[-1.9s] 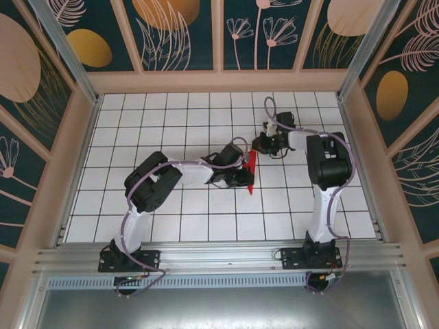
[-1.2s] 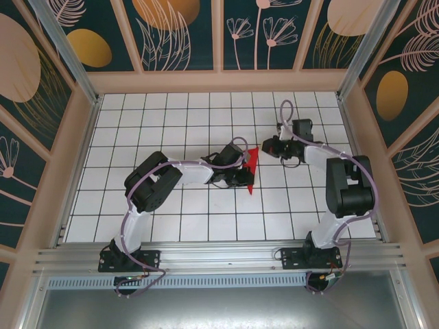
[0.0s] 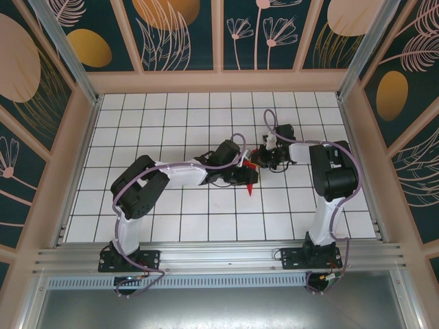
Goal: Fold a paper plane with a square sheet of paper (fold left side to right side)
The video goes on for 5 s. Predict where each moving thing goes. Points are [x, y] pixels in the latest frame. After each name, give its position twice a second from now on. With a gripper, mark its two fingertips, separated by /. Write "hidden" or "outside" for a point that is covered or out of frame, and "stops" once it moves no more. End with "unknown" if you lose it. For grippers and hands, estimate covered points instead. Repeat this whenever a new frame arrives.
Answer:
robot's left gripper: [254, 181]/[258, 180] [254, 189]/[258, 188] [253, 191]/[257, 190] [251, 192]/[255, 192] [251, 193]/[255, 193] [252, 194]/[255, 194] [251, 197]/[255, 197] [255, 183]/[258, 183] [253, 187]/[256, 187] stops

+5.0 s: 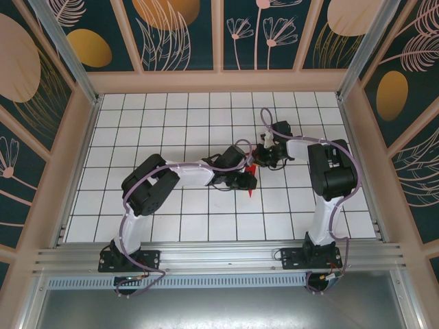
red paper plane: [248, 168] [248, 168] [249, 168] [251, 167] [247, 163] [236, 166] [241, 170] [242, 172] [242, 164] [242, 130] [243, 131]
robot's left gripper: [253, 187]/[256, 187] [252, 193]/[255, 193] [239, 180]/[244, 180] [206, 152]/[218, 150] [198, 148]/[210, 146] [187, 146]/[201, 143] [183, 147]/[200, 144] [178, 144]/[197, 141] [176, 146]/[197, 143] [168, 144]/[191, 144] [166, 143]/[190, 143]
robot's right gripper: [250, 162]/[250, 162] [250, 162]/[250, 162] [250, 153]/[255, 155] [253, 150]/[265, 154] [254, 163]/[254, 163] [240, 158]/[240, 158] [250, 167]/[260, 169] [237, 173]/[250, 174] [243, 181]/[243, 181] [244, 132]/[244, 132] [245, 138]/[246, 138]

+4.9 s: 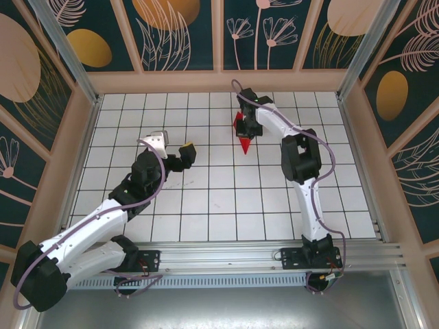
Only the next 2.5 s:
robot's left gripper: [166, 144]/[190, 143] [162, 145]/[186, 143] [154, 144]/[181, 144] [122, 155]/[149, 149] [114, 158]/[140, 153] [117, 155]/[142, 152]
robot's right gripper: [245, 137]/[245, 137] [242, 142]/[247, 142] [253, 130]/[271, 131] [300, 144]/[323, 152] [296, 153]/[319, 157] [297, 148]/[319, 151]

